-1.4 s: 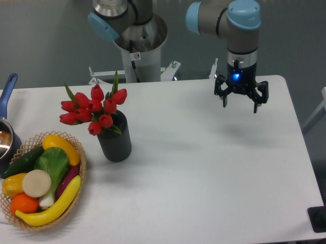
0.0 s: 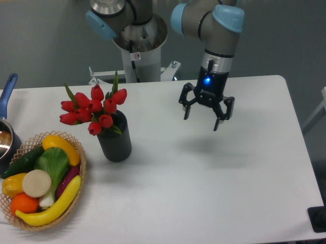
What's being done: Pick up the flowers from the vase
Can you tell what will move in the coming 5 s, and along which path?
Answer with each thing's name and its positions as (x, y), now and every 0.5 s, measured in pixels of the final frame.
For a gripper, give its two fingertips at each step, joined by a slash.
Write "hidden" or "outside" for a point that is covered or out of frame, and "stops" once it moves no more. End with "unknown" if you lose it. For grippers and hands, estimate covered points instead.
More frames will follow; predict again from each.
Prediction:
red tulip bouquet: (96, 111) (96, 111) (96, 111) (96, 111) (96, 114) (97, 114) (98, 105) (110, 90) (141, 80) (180, 74) (227, 76)
gripper: (213, 129)/(186, 119) (186, 127)/(159, 114) (152, 113)/(127, 97) (124, 124)/(104, 104) (114, 130)/(95, 109) (101, 125)/(101, 125) (100, 117)/(100, 117) (108, 103)/(108, 103) (126, 88)/(126, 88) (170, 78)/(170, 78) (227, 91)/(227, 91)

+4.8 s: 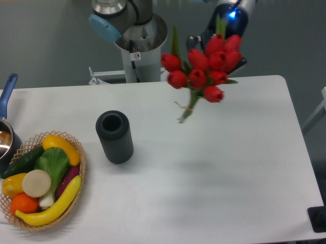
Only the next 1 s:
red tulip bouquet: (201, 71) (241, 87) (258, 102)
gripper: (203, 89)/(203, 89) (246, 97)/(246, 97) (261, 102)/(261, 102)

